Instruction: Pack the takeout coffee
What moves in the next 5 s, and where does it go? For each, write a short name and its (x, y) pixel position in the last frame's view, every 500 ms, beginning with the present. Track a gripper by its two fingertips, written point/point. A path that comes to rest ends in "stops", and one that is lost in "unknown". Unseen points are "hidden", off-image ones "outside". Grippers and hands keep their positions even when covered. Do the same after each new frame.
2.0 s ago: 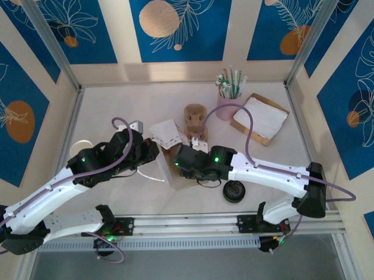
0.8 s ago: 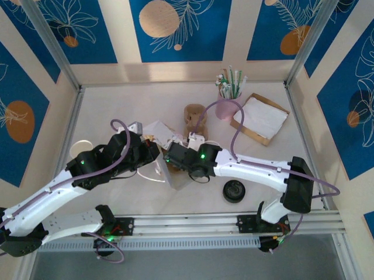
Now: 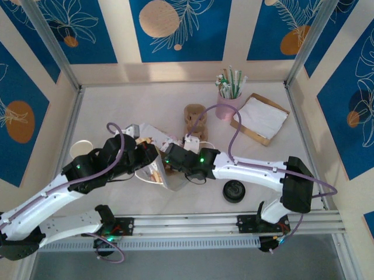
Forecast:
patterned paper gift bag: (165, 156) (166, 155) (167, 153) (158, 149) (160, 146) (161, 142) (164, 150) (165, 154) (158, 147) (142, 146) (136, 149)
brown pulp cup carrier: (167, 158) (169, 156) (172, 153) (173, 149) (176, 148) (178, 146) (176, 147) (171, 145) (157, 137) (142, 136) (137, 135)
robot's left gripper: (157, 150)/(157, 150) (155, 152)/(155, 152) (133, 155)/(149, 144) (97, 149)/(119, 140) (103, 141)/(126, 131) (108, 132)/(130, 126) (112, 136)/(129, 132) (118, 142)/(134, 138) (111, 145)/(128, 139) (87, 136)/(108, 126) (83, 129)/(105, 118)
robot's right gripper: (182, 159)/(182, 159) (188, 157)/(188, 157) (192, 156)/(193, 156) (191, 150)/(191, 150) (188, 149)/(189, 149) (200, 146)/(201, 146) (207, 152)/(207, 152) (193, 140)/(193, 140) (176, 130)/(176, 130) (164, 131)/(164, 131) (161, 129)/(161, 129)

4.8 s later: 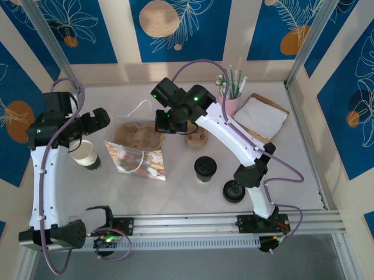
robot's left gripper: (81, 129)/(104, 118) (85, 128)/(105, 119) (97, 119)/(117, 114) (114, 120)/(135, 121) (123, 127)/(140, 129) (131, 132)/(146, 134) (130, 131)/(147, 134) (128, 133)/(145, 135) (129, 133)/(141, 135) stops

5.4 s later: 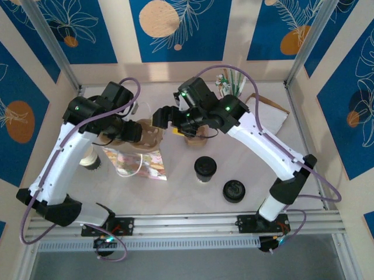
robot's left gripper: (125, 133)/(136, 135) (129, 134)/(140, 135) (132, 134)/(142, 134) (130, 134)/(139, 133) (127, 135)/(135, 134) (126, 135)/(134, 134) (126, 135)/(133, 133) (126, 135)/(133, 133) (124, 136)/(131, 135) (123, 137)/(130, 136) (122, 139)/(129, 139)
robot's right gripper: (154, 125)/(172, 131) (163, 129)/(181, 135) (165, 129)/(184, 135) (165, 133)/(182, 137) (162, 136)/(177, 140) (162, 133)/(174, 140) (159, 127)/(170, 135) (158, 130)/(169, 138) (161, 131)/(172, 138) stops

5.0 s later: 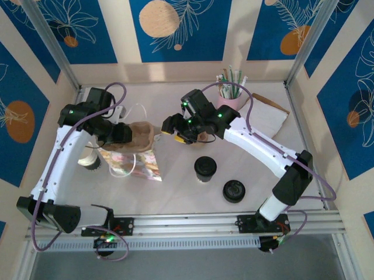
brown pulp cup carrier: (126, 138) (126, 139) (126, 141) (126, 142) (129, 143) (132, 144) (135, 146) (137, 153) stops
robot's left gripper: (122, 139)/(129, 139) (122, 141)/(128, 141) (122, 142)/(128, 142) (120, 144)/(128, 145) (125, 145)/(133, 146) (131, 147)/(140, 148) (131, 148)/(142, 149) (127, 145)/(145, 146) (120, 133)/(144, 132) (96, 131)/(121, 129) (78, 164)/(102, 157)
robot's right gripper: (164, 132)/(175, 138) (165, 131)/(176, 137) (164, 131)/(175, 137) (165, 132)/(176, 138) (165, 132)/(176, 137) (166, 131)/(178, 136) (168, 128)/(180, 133) (169, 128)/(180, 133) (170, 126)/(184, 131) (187, 134)/(206, 140) (202, 155)/(223, 157)

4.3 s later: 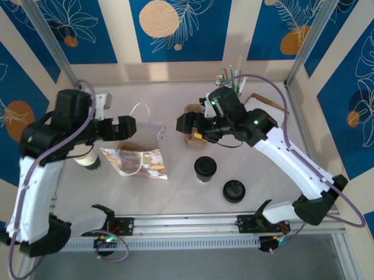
black lidded coffee cup: (205, 169) (205, 169) (205, 169) (205, 169) (205, 169) (205, 169) (205, 169) (205, 169) (204, 169) (203, 165) (199, 145)
robot's left gripper: (110, 126)/(134, 125) (80, 151)/(105, 147) (85, 175)/(106, 167) (90, 174)/(103, 169) (96, 184)/(106, 180) (99, 180)/(108, 176) (102, 174)/(108, 170) (104, 174)/(110, 170) (104, 171)/(108, 168) (102, 170)/(108, 166) (101, 177)/(105, 173)
robot's right gripper: (177, 128)/(195, 134) (201, 149)/(221, 152) (199, 164)/(222, 163) (198, 173)/(220, 166) (198, 167)/(220, 161) (197, 166)/(216, 159) (197, 167)/(214, 160) (197, 168)/(213, 161) (197, 168)/(212, 162) (197, 166)/(210, 160) (199, 146)/(214, 141)

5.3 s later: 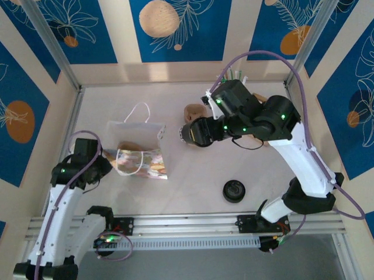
patterned paper gift bag: (136, 149) (139, 146) (139, 146) (139, 146) (139, 146) (147, 146) (157, 146) (157, 146) (157, 146) (160, 148) (164, 150)
brown pulp cup carrier: (138, 154) (142, 150) (142, 150) (141, 150) (141, 150) (148, 149) (157, 149) (157, 149) (157, 149) (159, 150) (163, 153)
black lidded coffee cup: (196, 134) (168, 129) (159, 128) (159, 127) (161, 127) (162, 132) (163, 139) (165, 142) (165, 144) (165, 146) (166, 147)
robot's left gripper: (102, 170)/(106, 166) (107, 155)/(110, 152) (94, 154)/(99, 151) (83, 130)/(95, 122) (106, 123)/(118, 113) (132, 117)/(144, 109) (138, 103)/(153, 95) (101, 125)/(110, 118) (116, 139)/(118, 137) (133, 131)/(136, 130) (136, 128)/(139, 126)
robot's right gripper: (197, 133)/(212, 128) (170, 128)/(184, 121) (159, 128)/(174, 120) (159, 126)/(173, 118) (164, 126)/(178, 118) (163, 129)/(176, 122) (164, 138)/(177, 131) (164, 140)/(178, 133) (164, 140)/(178, 134) (160, 145)/(175, 139) (164, 142)/(179, 137)

